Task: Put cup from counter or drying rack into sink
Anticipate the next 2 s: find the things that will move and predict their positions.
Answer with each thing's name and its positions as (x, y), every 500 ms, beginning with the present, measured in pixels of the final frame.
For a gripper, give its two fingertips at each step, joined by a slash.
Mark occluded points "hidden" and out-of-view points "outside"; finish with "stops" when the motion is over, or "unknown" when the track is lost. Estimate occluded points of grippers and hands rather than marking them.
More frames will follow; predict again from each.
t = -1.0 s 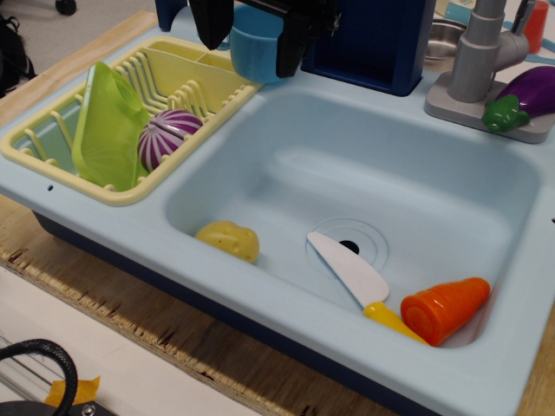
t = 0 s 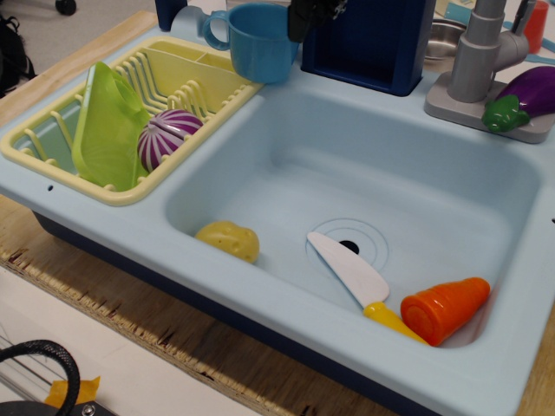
blue cup: (259, 42) (259, 42) (257, 42) (250, 54) (290, 92)
black robot gripper: (243, 0)/(296, 41) (260, 29)/(301, 66) (271, 59)/(287, 79) (273, 84)/(283, 97) (322, 126)/(332, 140)

